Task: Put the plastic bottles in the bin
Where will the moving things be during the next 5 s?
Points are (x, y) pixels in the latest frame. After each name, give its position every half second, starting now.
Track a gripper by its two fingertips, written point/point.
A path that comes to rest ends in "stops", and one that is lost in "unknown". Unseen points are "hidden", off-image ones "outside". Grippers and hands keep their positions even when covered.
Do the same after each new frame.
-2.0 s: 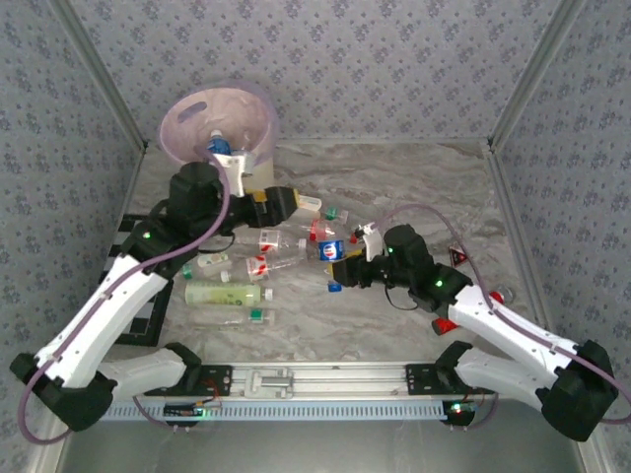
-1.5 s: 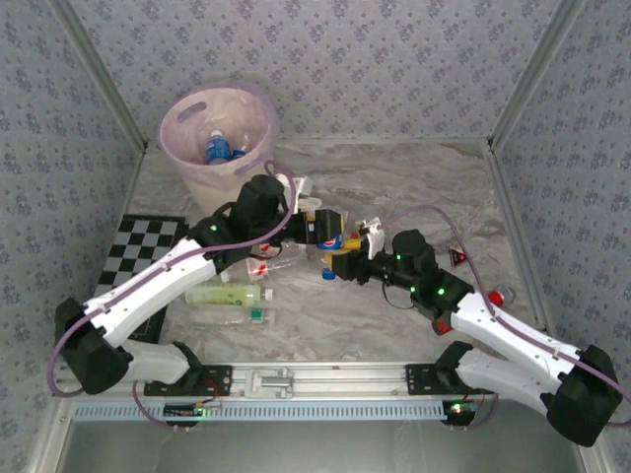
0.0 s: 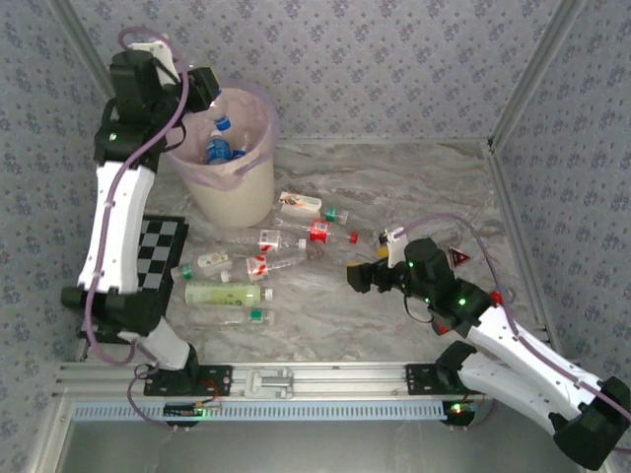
Pepsi bottle with blue label: (202, 87) hidden hidden hidden hidden (238, 147) (238, 147) (238, 147) (238, 147) hidden hidden
cola bottle with red label and cap: (314, 230) (314, 230) (314, 230) (313, 230) (311, 231) (310, 232) (322, 226) (344, 223) (349, 220) (332, 190) (260, 128)
robot's left gripper: (194, 82)/(210, 77) (226, 141)/(239, 139) (231, 156)/(257, 152) (202, 129)/(238, 128) (221, 211)/(257, 211) (238, 249)/(271, 244) (240, 246)/(273, 241) (278, 225)/(303, 217) (341, 226)/(360, 219) (347, 215)/(359, 212) (253, 115)/(266, 112)
robot's right gripper: (348, 265)/(377, 253) (360, 269)/(391, 258) (360, 271)/(392, 261) (358, 269)/(390, 251) (350, 263)/(366, 236) (332, 248)/(341, 225) (335, 248)/(340, 235) (361, 249)/(370, 240) (359, 258)/(368, 252) (351, 261)/(380, 244) (364, 261)/(397, 247)

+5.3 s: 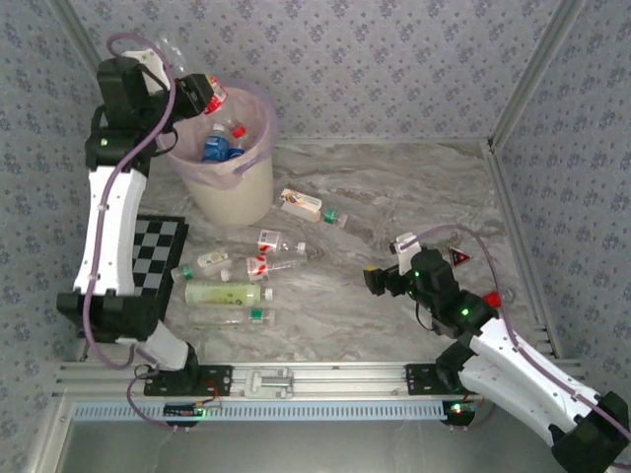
cola bottle with red label and cap: (203, 86) (222, 134) (234, 137) (240, 134) stops
square tea bottle with white label and green neck: (310, 207) (310, 207) (310, 207) (310, 207) (310, 207) (310, 207) (310, 206) (330, 203) (346, 228) (353, 224) (351, 218)
robot's left gripper: (194, 89)/(208, 84) (218, 137)/(230, 135) (229, 149)/(249, 148) (211, 139)/(243, 138) (206, 189)/(241, 190) (243, 245)/(272, 243) (244, 247)/(273, 243) (255, 234)/(282, 228) (322, 231)/(349, 228) (342, 234)/(362, 231) (349, 230)/(361, 227)
robot's right gripper: (369, 267)/(402, 253) (379, 267)/(415, 256) (375, 268)/(409, 259) (364, 267)/(397, 253) (350, 239)/(367, 218) (328, 221)/(342, 201) (328, 224)/(335, 215) (349, 226)/(356, 220) (355, 265)/(364, 261) (358, 261)/(367, 257) (349, 261)/(374, 252)

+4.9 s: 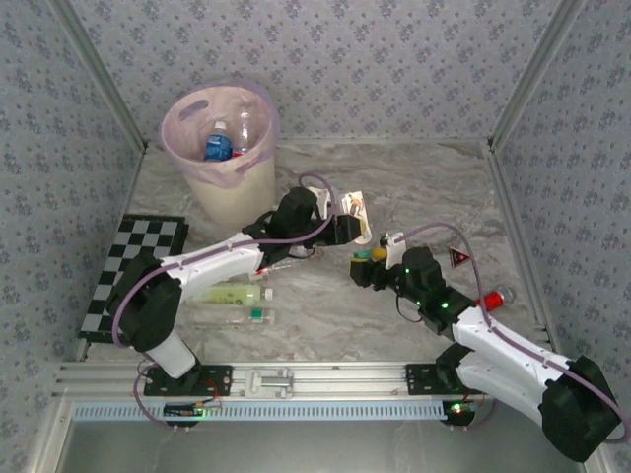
square tea bottle with white label and green neck: (355, 224) (328, 178) (231, 105) (213, 114) (220, 126) (228, 134) (233, 138) stops
robot's left gripper: (350, 230)/(362, 228) (324, 183)/(337, 182) (227, 101)/(241, 98) (193, 110)/(209, 109) (215, 148)/(229, 147) (216, 150)/(246, 148) (199, 128)/(235, 129) (173, 135)/(219, 141) (191, 248)/(226, 240) (206, 301)/(229, 277) (205, 330)/(224, 298)
robot's right gripper: (351, 260)/(372, 253) (364, 258)/(396, 250) (374, 257)/(408, 253) (377, 258)/(410, 254) (379, 263)/(412, 260) (379, 266)/(412, 263) (381, 265)/(414, 263) (384, 265)/(418, 263) (377, 261)/(410, 258) (376, 261)/(408, 258) (373, 258)/(405, 254)

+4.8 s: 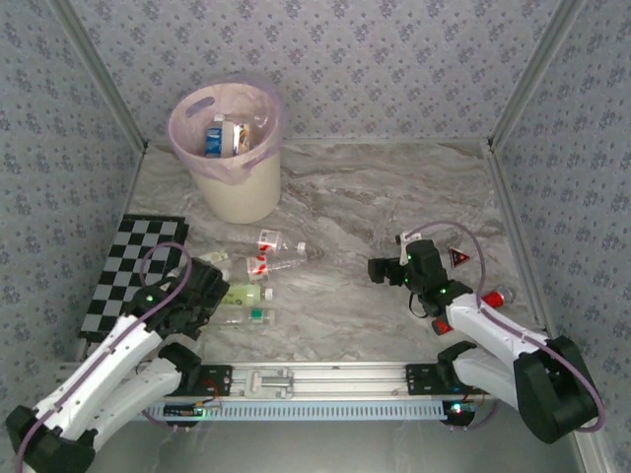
square tea bottle with white label and green neck: (229, 316) (228, 319) (228, 321) (228, 328) (233, 343) (235, 348) stops
bottle with light green label: (227, 294) (227, 293) (227, 293) (227, 292) (227, 291) (227, 291) (227, 291) (226, 291) (222, 289) (205, 266) (190, 168)
robot's left gripper: (200, 321)/(219, 290) (214, 335)/(232, 303) (220, 330)/(232, 308) (205, 276)/(216, 257) (205, 323)/(228, 290) (214, 323)/(241, 295) (215, 309)/(246, 287) (221, 305)/(237, 275) (229, 299)/(239, 278) (211, 285)/(218, 269) (178, 159)/(191, 148)
robot's right gripper: (374, 261)/(406, 258) (372, 258)/(404, 254) (372, 256)/(404, 252) (369, 257)/(401, 254) (367, 258)/(398, 254) (362, 259)/(393, 254) stops

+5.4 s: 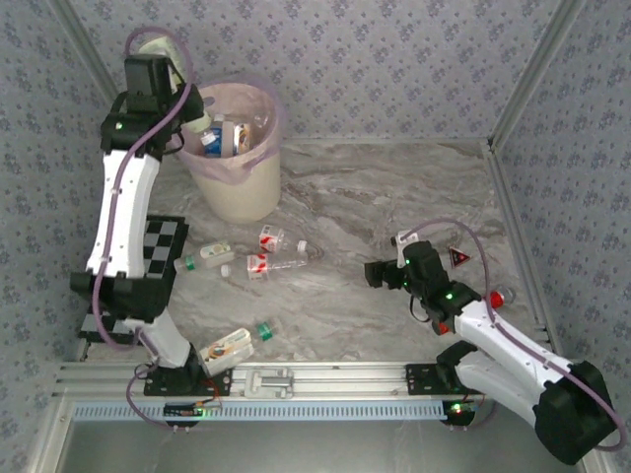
square tea bottle with white label and green neck: (235, 348) (235, 348) (235, 348) (235, 348) (235, 348) (235, 348) (241, 334) (294, 269) (344, 216) (354, 205) (352, 204)
bottle with light green label: (181, 89) (190, 104) (200, 120) (208, 132) stops
robot's left gripper: (177, 102)/(191, 97) (207, 140)/(219, 140) (208, 149)/(241, 155) (183, 128)/(224, 136) (158, 157)/(199, 150) (156, 154)/(196, 144) (157, 157)/(195, 146) (180, 159)/(213, 146) (280, 183)/(308, 177) (332, 204)/(359, 198) (343, 207)/(360, 203)
robot's right gripper: (371, 263)/(404, 257) (377, 267)/(410, 261) (378, 269)/(412, 265) (369, 272)/(401, 262) (285, 327)/(281, 290) (267, 344)/(256, 314) (267, 338)/(263, 325) (311, 286)/(314, 272) (355, 246)/(367, 240) (352, 239)/(364, 233) (352, 239)/(364, 233)

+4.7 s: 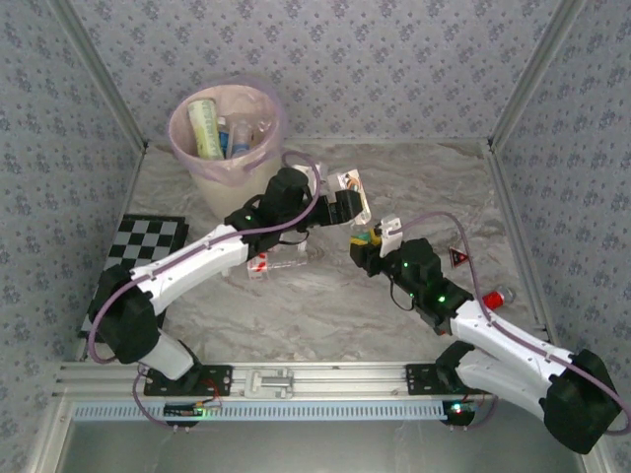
square tea bottle with white label and green neck: (353, 205) (345, 196) (258, 103) (234, 108) (222, 114) (225, 123) (228, 132) (234, 132) (242, 130) (247, 129) (247, 129)
robot's left gripper: (335, 208)/(361, 202) (341, 204)/(356, 200) (263, 110)/(274, 104) (199, 84)/(215, 80) (214, 117)/(229, 117) (221, 133)/(241, 135) (210, 110)/(244, 111) (198, 108)/(217, 105) (217, 123)/(235, 121) (191, 137)/(220, 133) (190, 230)/(219, 215)
robot's right gripper: (352, 239)/(364, 233) (345, 242)/(372, 229) (358, 246)/(392, 233) (366, 253)/(400, 241) (378, 263)/(413, 252) (378, 264)/(413, 254) (377, 264)/(411, 254) (376, 265)/(410, 254) (373, 268)/(405, 258) (340, 282)/(362, 258) (291, 278)/(294, 249)

